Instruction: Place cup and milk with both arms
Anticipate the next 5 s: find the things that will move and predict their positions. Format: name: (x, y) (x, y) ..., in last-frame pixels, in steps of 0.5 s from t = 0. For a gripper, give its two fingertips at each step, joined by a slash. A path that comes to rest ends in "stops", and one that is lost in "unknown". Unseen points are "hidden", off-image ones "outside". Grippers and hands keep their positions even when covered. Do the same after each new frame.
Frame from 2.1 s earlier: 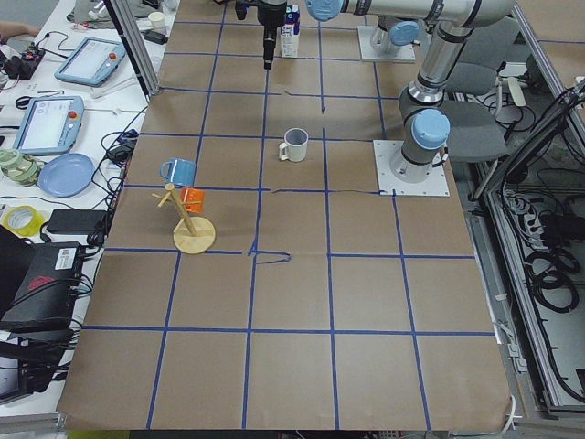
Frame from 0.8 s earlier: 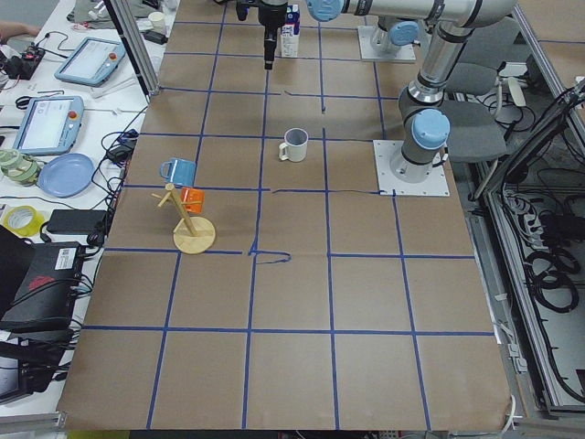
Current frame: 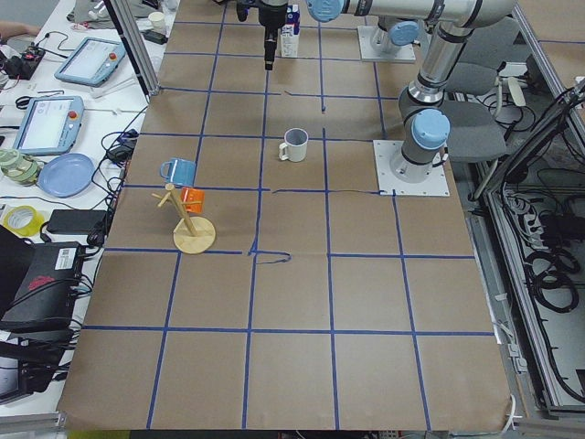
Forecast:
white mug: (294, 145) (294, 145) (294, 145) (294, 145) (294, 145) (290, 141) (275, 122) (264, 103) (255, 85) stops
robot's left gripper: (269, 71)/(270, 53) (270, 79)/(271, 61) (280, 122)/(283, 103) (288, 148)/(291, 129) (296, 153)/(297, 139) (295, 148)/(295, 147) (277, 124)/(277, 124) (264, 94)/(264, 93) (259, 84)/(259, 84) stops

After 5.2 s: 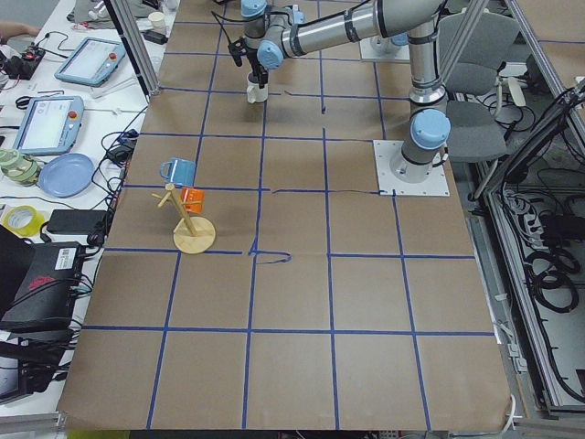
robot's left gripper: (262, 88)/(257, 78) (257, 103)/(253, 85) (258, 84)/(257, 65) (256, 73)/(256, 54) (257, 72)/(258, 53) (261, 72)/(262, 53) stops
robot's right gripper: outside outside (279, 1)/outside (285, 16)/(287, 4) (289, 22)/(290, 10) (289, 22)/(290, 11) (289, 22)/(290, 11) (290, 24)/(291, 14) (292, 27)/(293, 17) stops

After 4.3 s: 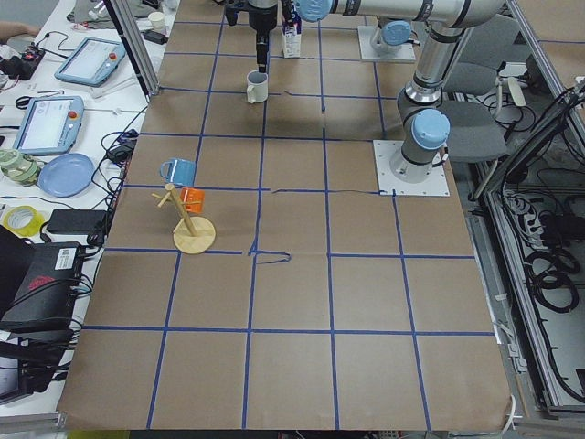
blue and white milk carton: (291, 32) (290, 32) (290, 32) (288, 31) (284, 29) (274, 32) (266, 39) (263, 52) (262, 56) stops
robot's right gripper: (294, 29)/(294, 19) (295, 30)/(294, 21) (294, 29)/(294, 22) (291, 25)/(291, 19) (287, 21)/(287, 16) (276, 21)/(276, 16) (265, 35)/(266, 30) (264, 48)/(266, 43) (263, 52)/(265, 47) stops

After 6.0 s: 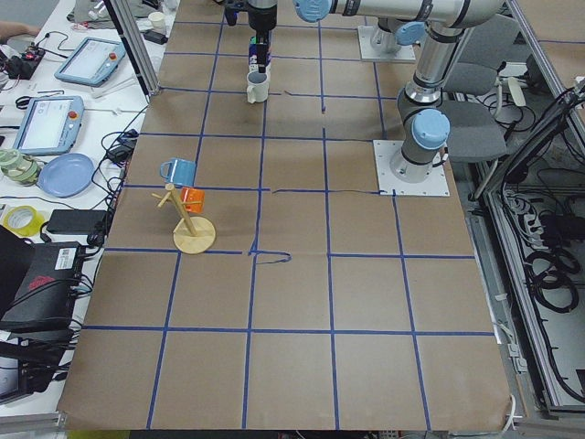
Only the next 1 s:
robot's right gripper: (266, 16)/(268, 4) outside outside

